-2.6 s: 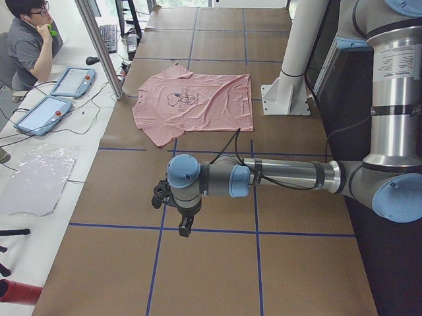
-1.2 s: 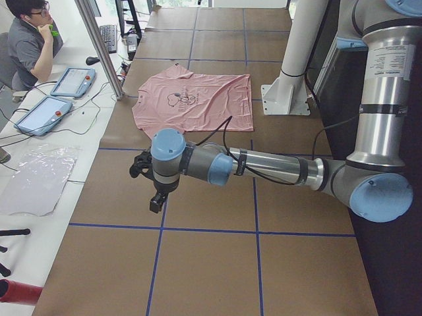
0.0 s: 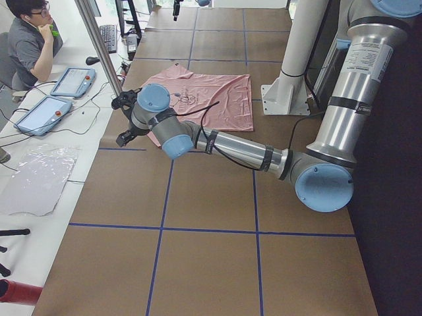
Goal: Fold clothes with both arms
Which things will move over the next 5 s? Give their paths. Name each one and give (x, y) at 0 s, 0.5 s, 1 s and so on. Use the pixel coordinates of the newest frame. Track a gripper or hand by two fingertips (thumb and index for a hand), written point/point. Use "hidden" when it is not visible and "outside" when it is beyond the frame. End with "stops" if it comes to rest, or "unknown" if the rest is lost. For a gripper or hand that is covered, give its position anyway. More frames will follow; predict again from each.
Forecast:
person's hand: (48, 27)/(52, 25) (48, 27)/(52, 25) (47, 27)/(51, 25) (45, 26)/(49, 24) (44, 26)/(48, 24) (44, 25)/(48, 23) (44, 25)/(47, 22) (44, 26)/(46, 19) stops
robot's left gripper: (125, 143)/(143, 131) (134, 143)/(152, 132) (134, 143)/(153, 131) (134, 143)/(152, 132) (134, 144)/(152, 133) (134, 144)/(152, 133) (134, 144)/(153, 133) (134, 145)/(152, 133) (135, 145)/(152, 134) (135, 147)/(153, 135) (143, 145)/(155, 132)
robot's right gripper: (175, 23)/(175, 19) (169, 48)/(171, 44) (172, 62)/(174, 57) (175, 66)/(177, 62) (177, 67)/(178, 63) (177, 66)/(177, 65) (175, 64)/(175, 64) (170, 66)/(171, 65) (170, 76)/(170, 75) (168, 78)/(171, 72) (163, 61)/(165, 53)

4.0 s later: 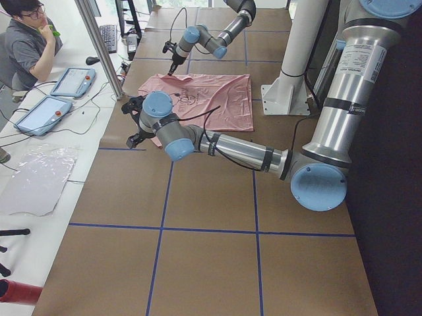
robot's left gripper: (135, 145)/(152, 134) (135, 147)/(153, 135) (143, 145)/(155, 132) (154, 140)/(160, 129) (157, 145)/(160, 136) (155, 149)/(158, 141) (157, 149)/(159, 142) (159, 143)/(159, 142) (159, 127)/(159, 127) (165, 110)/(165, 110) (166, 110)/(167, 107)
robot's right gripper: (170, 75)/(170, 75) (168, 78)/(171, 72) (163, 62)/(165, 54) (168, 43)/(168, 38) stops

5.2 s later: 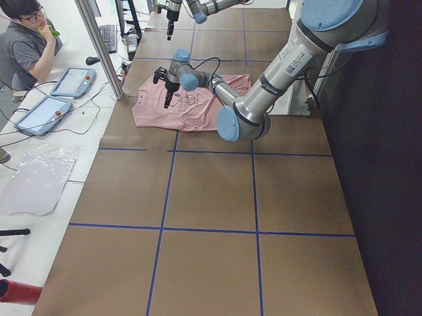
robot's left gripper: (166, 108)/(168, 102) (178, 104)/(182, 93) (210, 105)/(214, 92) (238, 121)/(239, 108) (248, 129)/(248, 123) (249, 132)/(249, 126) (251, 132)/(251, 128) (252, 129)/(252, 129) (252, 127)/(252, 127) stops
robot's right gripper: (170, 41)/(169, 37) (183, 47)/(185, 43) (219, 56)/(221, 51) (237, 65)/(239, 60) (239, 65)/(240, 60) (238, 65)/(240, 61) (238, 65)/(240, 61) (239, 66)/(240, 61) (242, 70)/(244, 66) (246, 75)/(247, 72) (246, 77)/(247, 73)

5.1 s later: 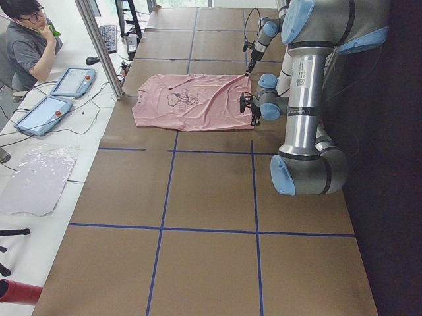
pink printed T-shirt: (193, 103) (193, 103) (193, 103) (196, 101) (204, 98) (205, 99) (200, 102) (197, 103) (194, 102) stops
robot's left gripper: (252, 125)/(252, 125) (252, 125)/(252, 125) (252, 125)/(252, 125) (253, 119)/(253, 119) (263, 94)/(263, 93) (256, 80)/(256, 80) (222, 90)/(222, 90) (194, 101)/(194, 101) (170, 118)/(170, 117) (154, 128)/(160, 121) (164, 124)/(171, 113)
robot's right gripper: (246, 77)/(247, 73) (246, 77)/(247, 74) (247, 77)/(247, 76) (247, 74)/(247, 74) (254, 50)/(254, 50) (251, 42)/(251, 42) (222, 49)/(222, 48) (195, 54)/(195, 54) (174, 65)/(174, 64) (163, 65)/(165, 58) (166, 60)/(169, 53)

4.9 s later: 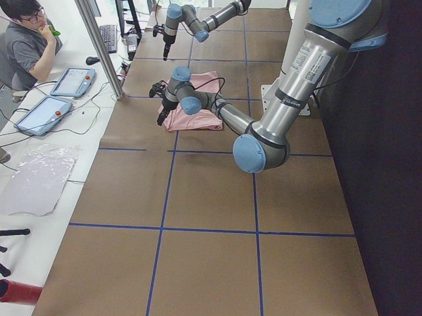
pink printed T-shirt: (191, 102) (191, 102) (191, 102) (191, 102) (191, 103) (189, 104) (188, 106) (179, 112) (170, 119) (166, 122) (166, 122)
robot's left gripper: (161, 125)/(168, 114) (193, 122)/(198, 109) (217, 125)/(218, 115) (221, 128)/(222, 119) (221, 130)/(222, 122) (221, 126)/(221, 126) (205, 132)/(205, 132) (162, 141)/(162, 141) (131, 148)/(131, 148) (129, 145)/(135, 139) (130, 142)/(141, 132)
robot's right gripper: (166, 61)/(168, 53) (169, 58)/(171, 51) (171, 56)/(172, 49) (172, 56)/(173, 49) (172, 56)/(173, 49) (172, 56)/(174, 49) (172, 56)/(174, 49) (172, 56)/(174, 49) (173, 56)/(174, 49) (176, 66)/(179, 60) (182, 84)/(185, 80)

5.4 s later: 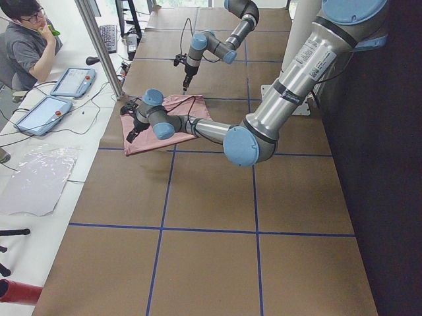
pink printed T-shirt: (166, 122) (166, 122) (166, 122) (166, 122) (167, 121) (175, 116) (183, 111) (192, 107) (200, 103) stops
robot's left gripper: (131, 142)/(141, 131) (132, 143)/(142, 132) (132, 143)/(143, 133) (132, 143)/(143, 133) (132, 143)/(143, 133) (133, 141)/(143, 130) (139, 134)/(148, 123) (160, 122)/(167, 110) (205, 120)/(208, 106) (238, 119)/(237, 108) (241, 120)/(239, 113)
robot's right gripper: (185, 90)/(187, 87) (189, 96)/(191, 93) (192, 98)/(194, 95) (194, 99)/(195, 96) (195, 98)/(195, 97) (196, 95)/(196, 94) (210, 85)/(210, 85) (228, 83)/(228, 82) (233, 83)/(233, 82) stops

